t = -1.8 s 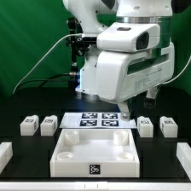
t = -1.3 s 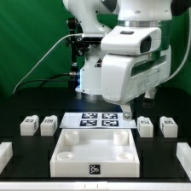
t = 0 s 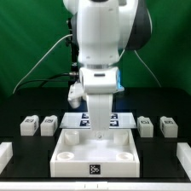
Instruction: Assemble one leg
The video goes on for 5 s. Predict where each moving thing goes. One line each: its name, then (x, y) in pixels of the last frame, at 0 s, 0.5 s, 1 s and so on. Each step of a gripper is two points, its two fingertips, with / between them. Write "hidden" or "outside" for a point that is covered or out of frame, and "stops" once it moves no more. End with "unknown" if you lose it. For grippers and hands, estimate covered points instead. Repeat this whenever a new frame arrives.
white square tabletop: (95, 153) (95, 153) (96, 154) (96, 154) (117, 158) (139, 164) (141, 165) stops
gripper: (100, 136)/(99, 123) (95, 143)/(95, 132) (95, 138)/(95, 137) (95, 138)/(95, 137) (108, 141)/(108, 140) (131, 150)/(131, 149) (132, 150)/(132, 149) (132, 154)/(130, 146) (132, 158)/(129, 143) (132, 158)/(129, 143) (134, 142)/(144, 129)

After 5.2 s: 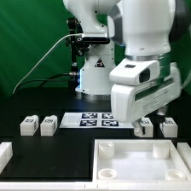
white table leg with tags: (169, 127) (169, 127) (169, 127) (169, 127) (169, 127) (170, 127) (171, 127) (174, 127) (171, 113) (167, 95) (162, 101)
gripper: (143, 134)/(160, 124) (156, 128)/(183, 122) (161, 123)/(189, 119) (163, 123)/(189, 119) (162, 124)/(189, 122) (162, 126)/(188, 123) (169, 125)/(182, 124) (169, 125)/(181, 124) (166, 120)/(178, 118) (160, 94)/(174, 92) (156, 99)/(170, 96)

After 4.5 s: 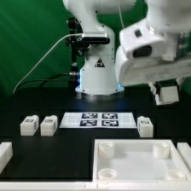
white square tabletop: (141, 165) (141, 165) (141, 165) (141, 165) (141, 165) (141, 165) (146, 164) stops
white table leg with tags: (167, 95) (162, 101) (157, 107) (166, 125) (175, 143) (178, 151) (182, 156) stops
gripper: (160, 94)/(174, 92) (156, 99)/(170, 96) (147, 99)/(164, 97) (151, 114)/(168, 112) (162, 133)/(180, 131) (165, 143)/(182, 140) (169, 149)/(186, 147) (168, 149)/(189, 147) (160, 151)/outside (159, 151)/outside (161, 142)/outside

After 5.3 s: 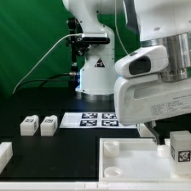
gripper: (165, 143)/outside (167, 146)/outside (173, 145)/(189, 141) (175, 143)/outside (179, 141)/(189, 149) (169, 141)/outside (161, 145)/outside (166, 148)/outside (172, 145)/(188, 149) (177, 144)/(183, 152) (174, 142)/outside

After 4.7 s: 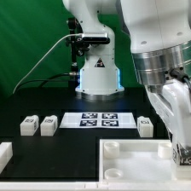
white square tabletop: (147, 165) (147, 165) (146, 165) (146, 165) (147, 165) (146, 165) (146, 165) (146, 165) (147, 164) (147, 163) (146, 156)
gripper: (177, 143)/(184, 153) (172, 143)/outside (156, 147)/outside (169, 146)/(189, 147) (176, 143)/(187, 151) (183, 141)/(185, 152) (178, 138)/outside (162, 146)/outside (175, 146)/outside (174, 144)/(185, 152) (181, 141)/(178, 149)

